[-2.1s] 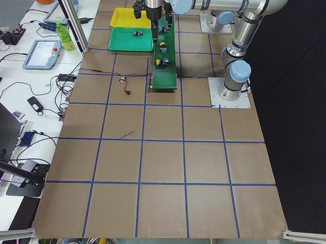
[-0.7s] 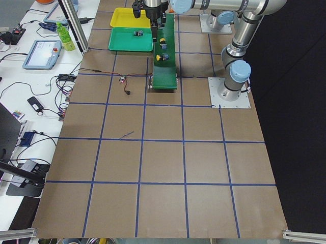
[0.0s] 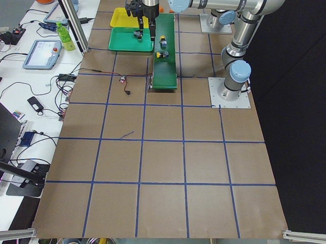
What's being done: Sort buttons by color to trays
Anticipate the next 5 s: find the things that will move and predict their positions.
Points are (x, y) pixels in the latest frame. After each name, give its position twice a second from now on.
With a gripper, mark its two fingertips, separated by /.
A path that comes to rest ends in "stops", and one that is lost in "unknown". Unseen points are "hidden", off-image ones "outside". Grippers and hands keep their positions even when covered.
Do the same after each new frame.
green push button: (140, 38) (135, 41) (132, 44) stops
yellow push button: (163, 41) (163, 40) (163, 39) (163, 37) (163, 36) (163, 35) (163, 33) (163, 32) (163, 31) (163, 29) (163, 28)
yellow push button: (162, 54) (162, 53) (162, 51) (162, 50) (162, 49) (162, 48) (162, 46) (162, 45) (162, 43) (162, 42) (162, 40)
robot's right gripper: (142, 32)/(142, 29) (145, 29)/(144, 23) (155, 19)/(154, 12) (170, 19)/(168, 12) (172, 19)/(167, 14) (174, 19)/(164, 16) (173, 19)/(163, 18) (171, 22)/(160, 21) (170, 23)/(160, 22) stops

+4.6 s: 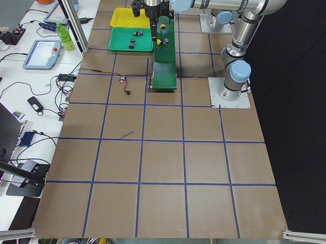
yellow push button: (163, 29) (163, 28) (163, 26) (163, 25) hidden hidden (140, 22) stops
yellow push button: (162, 42) (162, 40) (162, 38) (162, 37) (162, 35) (162, 34) (162, 33) (162, 31) (163, 30) stops
robot's right gripper: (170, 24)/(159, 23) (170, 25)/(159, 24) (169, 26)/(159, 25) (166, 26)/(162, 25) (158, 19)/(154, 18) (148, 17)/(144, 16) (148, 18)/(140, 16) (155, 14)/(147, 11) (163, 17)/(157, 12) (167, 24)/(164, 17) (169, 30)/(167, 24)

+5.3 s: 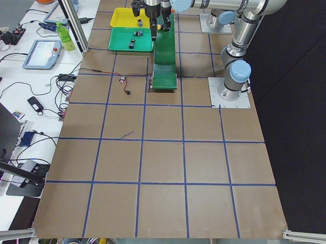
yellow push button: (163, 27) hidden hidden hidden (140, 17) stops
robot's right gripper: (169, 31)/(166, 26) (165, 27)/(164, 24) (156, 21)/(155, 18) (147, 12)/(146, 9) (144, 12)/(143, 8) (146, 7)/(144, 1) outside outside stops

